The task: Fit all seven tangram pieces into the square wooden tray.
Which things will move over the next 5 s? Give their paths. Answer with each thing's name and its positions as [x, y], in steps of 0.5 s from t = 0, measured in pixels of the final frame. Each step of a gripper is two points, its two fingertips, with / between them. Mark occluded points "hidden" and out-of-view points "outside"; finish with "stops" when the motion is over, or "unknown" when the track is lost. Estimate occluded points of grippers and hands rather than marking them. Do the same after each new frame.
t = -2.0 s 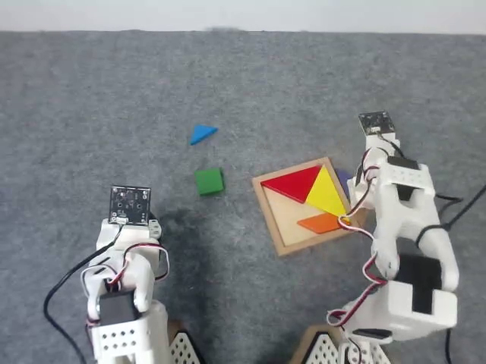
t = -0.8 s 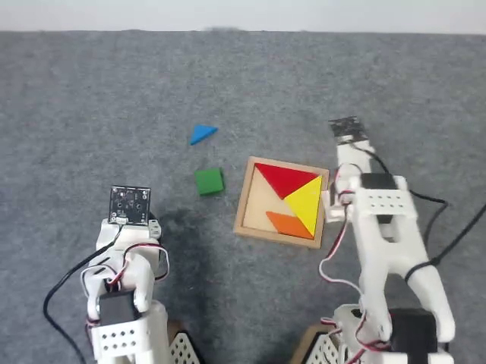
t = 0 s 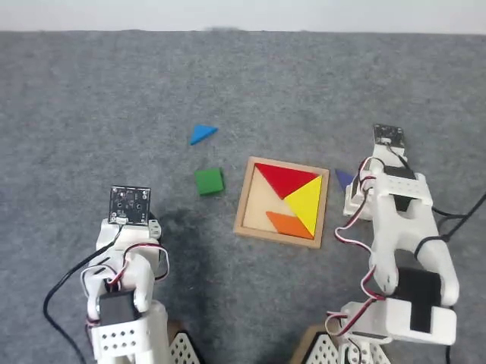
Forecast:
small brown triangle: hidden hidden [364, 209] hidden hidden hidden [283, 193] [280, 196] [278, 199] [279, 202] [280, 204]
right gripper: [355, 210]/[373, 212] [354, 204]/[371, 206] [355, 203]/[368, 206] [340, 197]/[353, 199] [324, 191]/[337, 192] [297, 190]/[310, 188] [278, 188]/[291, 189] [273, 184]/[287, 186] [273, 185]/[288, 185] [276, 189]/[290, 188] [279, 194]/[292, 190]

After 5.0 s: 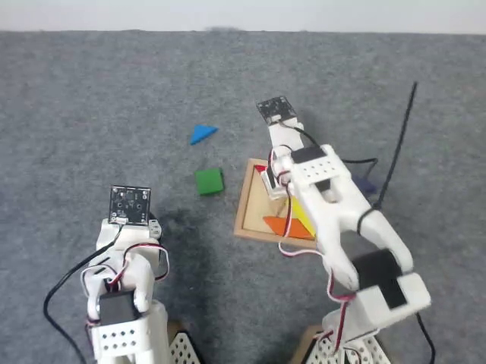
green square: [209, 181] [209, 181] [209, 181] [209, 181] [209, 181] [209, 181] [209, 181] [207, 181] [198, 180] [189, 179] [180, 175]
left gripper: [139, 246]/[148, 246] [139, 246]/[148, 246] [139, 246]/[148, 246] [139, 246]/[148, 246] [120, 249]/[129, 249] [100, 253]/[110, 252] [88, 258]/[97, 256] stops
right gripper: [279, 194]/[292, 190] [282, 204]/[295, 200] [261, 206]/[274, 201] [274, 208]/[287, 202] [265, 204]/[280, 197] [253, 196]/[271, 189] [227, 184]/[252, 176] [203, 184]/[228, 176] [203, 187]/[226, 180] [203, 191]/[224, 184] [198, 180]/[222, 172]

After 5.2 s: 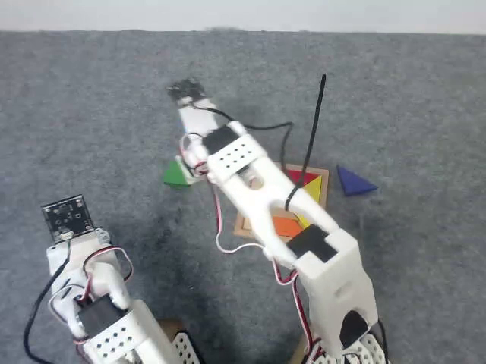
green square: [178, 174] [178, 174] hidden hidden hidden hidden [197, 174] [198, 174] [198, 174] [198, 174] hidden
left gripper: [90, 257]/[99, 255] [90, 257]/[99, 255] [90, 257]/[99, 255] [91, 257]/[100, 255] [91, 257]/[100, 255] [91, 257]/[100, 255] [91, 257]/[100, 255] [103, 254]/[112, 252] stops
right gripper: [194, 171]/[219, 164] [172, 171]/[198, 167] [166, 176]/[195, 175] [168, 177]/[195, 176] [173, 180]/[200, 179] [181, 179]/[206, 173] [190, 178]/[213, 168] [187, 172]/[213, 164] [185, 175]/[212, 169] [186, 176]/[212, 170] [192, 180]/[216, 172]

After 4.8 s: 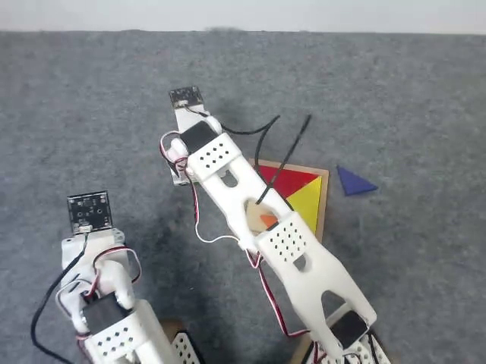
green square: hidden [212, 180] hidden hidden hidden hidden [266, 199] stops
right gripper: [186, 175]/[212, 170] [200, 187]/[223, 174] [270, 210]/[287, 192] [264, 210]/[281, 192] [257, 208]/[274, 190] [257, 209]/[275, 190] [254, 177]/[277, 163] [217, 133]/[243, 130] [194, 133]/[219, 131] [198, 150]/[218, 148] [203, 150]/[220, 149]

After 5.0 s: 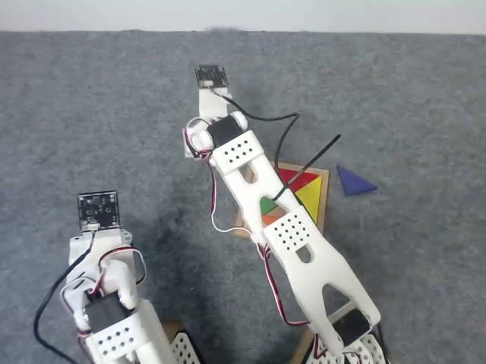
small light blue triangle: hidden hidden [207, 156] [213, 177] [218, 189] hidden hidden hidden hidden hidden hidden
right gripper: [203, 150]/[220, 149] [196, 140]/[222, 137] [202, 157]/[219, 155] [202, 177]/[219, 172] [197, 208]/[211, 191] [210, 207]/[221, 190] [225, 210]/[232, 193] [224, 206]/[230, 190] [225, 204]/[232, 187] [232, 185]/[244, 174] [239, 174]/[257, 169]

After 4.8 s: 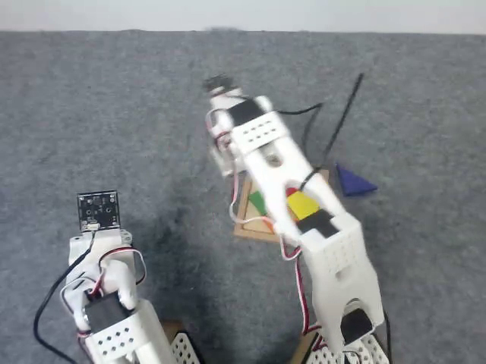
small light blue triangle: hidden [259, 176] [258, 178] [257, 180] [257, 180] [257, 180] hidden hidden [285, 179] stops
right gripper: [236, 172]/[253, 165] [244, 177]/[264, 175] [242, 177]/[262, 175] [240, 175]/[260, 172] [236, 165]/[258, 162] [239, 166]/[261, 160] [245, 177]/[266, 170] [254, 173]/[275, 166] [268, 165]/[290, 161] [286, 160]/[308, 157] [298, 158]/[319, 155]

